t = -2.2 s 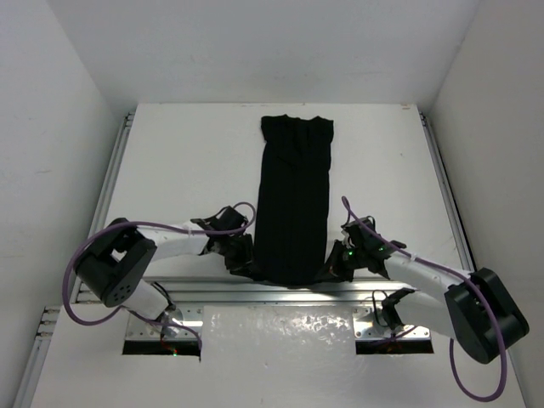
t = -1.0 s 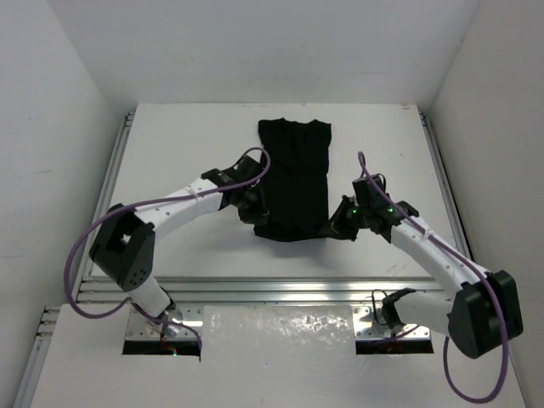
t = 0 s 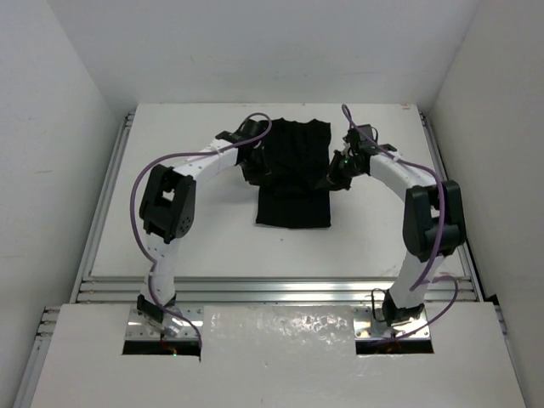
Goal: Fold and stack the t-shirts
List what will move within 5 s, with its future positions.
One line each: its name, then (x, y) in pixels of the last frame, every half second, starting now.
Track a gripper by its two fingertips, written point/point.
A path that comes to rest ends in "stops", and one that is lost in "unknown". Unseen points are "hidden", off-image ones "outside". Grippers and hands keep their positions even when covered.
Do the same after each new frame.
black t-shirt: (294, 174) (294, 174) (294, 174) (294, 172) (291, 169) (285, 164) (281, 163) (281, 164) (283, 170) (268, 182) (265, 187)
robot's left gripper: (267, 184)/(269, 183) (261, 169)/(266, 167) (287, 207)/(287, 207) (287, 198)/(287, 198) (275, 182)/(275, 182) (259, 163)/(259, 163) (236, 176)/(239, 173) (235, 178)/(235, 178) (241, 193)/(241, 193) (236, 223)/(236, 223) (220, 230)/(227, 226)
robot's right gripper: (317, 188)/(318, 188) (320, 159)/(329, 167) (315, 194)/(315, 194) (310, 188)/(310, 188) (305, 185)/(305, 185) (303, 183)/(305, 185) (307, 181)/(318, 191) (296, 212)/(296, 212) (293, 221)/(293, 221) (303, 226)/(303, 227) (310, 222)/(316, 227)

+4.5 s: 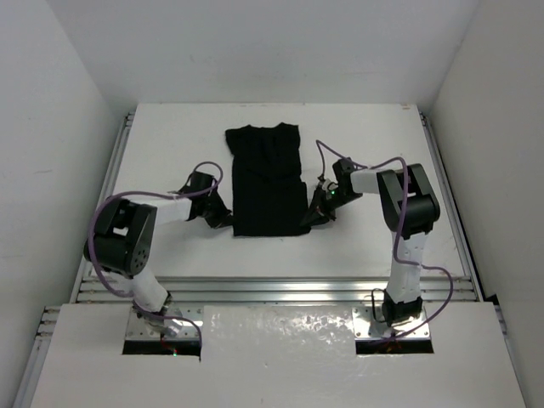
black t-shirt: (268, 182) (265, 187) (265, 187) (265, 187) (264, 189) (264, 194) (268, 202) (265, 205) (263, 205) (261, 202) (259, 200)
robot's left gripper: (236, 223)/(236, 223) (220, 230)/(227, 226) (233, 256)/(242, 250) (242, 246)/(249, 241) (244, 244)/(244, 244) (240, 252)/(240, 252) (239, 251)/(239, 251) (235, 236)/(235, 236) (229, 244)/(229, 244) (224, 222)/(224, 222) (222, 205)/(222, 205)
robot's right gripper: (303, 226)/(303, 227) (310, 222)/(316, 227) (316, 224)/(327, 230) (311, 231)/(321, 236) (311, 235)/(314, 237) (308, 242)/(308, 242) (315, 251)/(315, 251) (319, 238)/(319, 238) (314, 220)/(314, 220) (307, 192)/(307, 192) (297, 167)/(297, 167)

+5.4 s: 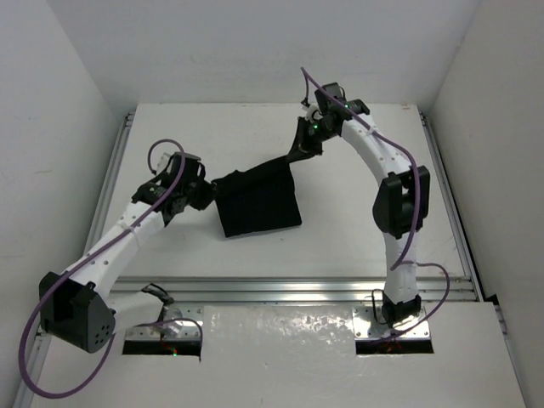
robot's left gripper: (216, 192)/(216, 192) (216, 180)/(216, 180) (219, 172)/(219, 172) (203, 173)/(221, 152) (240, 173)/(240, 173) (232, 171)/(236, 168) (226, 169)/(230, 167) (207, 169)/(217, 163) (227, 168)/(229, 167) (230, 186)/(232, 184) (216, 179)/(222, 173)
robot's right gripper: (288, 160)/(288, 160) (282, 150)/(282, 150) (283, 153)/(283, 153) (277, 146)/(294, 152) (275, 155)/(275, 155) (272, 167)/(272, 167) (277, 176)/(278, 177) (284, 163)/(304, 173) (276, 184)/(294, 191) (271, 175)/(289, 178) (280, 179)/(303, 183)

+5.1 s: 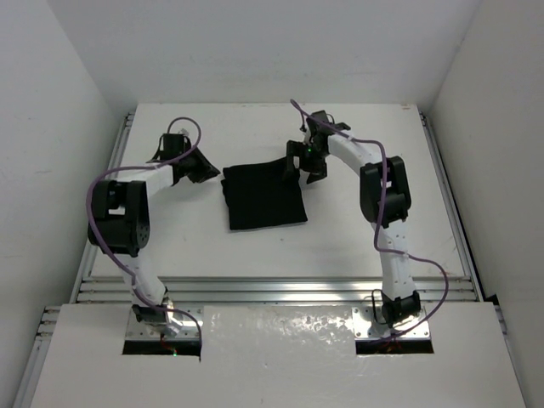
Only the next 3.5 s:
robot's left gripper: (219, 173)/(220, 172) (222, 186)/(222, 186) (224, 181)/(224, 181) (233, 179)/(233, 179) (219, 181)/(222, 178) (184, 178)/(195, 167) (119, 168)/(147, 145) (113, 205)/(144, 184)
robot's right gripper: (284, 178)/(305, 182) (282, 174)/(300, 176) (277, 176)/(293, 177) (269, 181)/(283, 181) (270, 180)/(290, 181) (285, 162)/(308, 164) (357, 181)/(390, 179) (381, 217)/(417, 215)

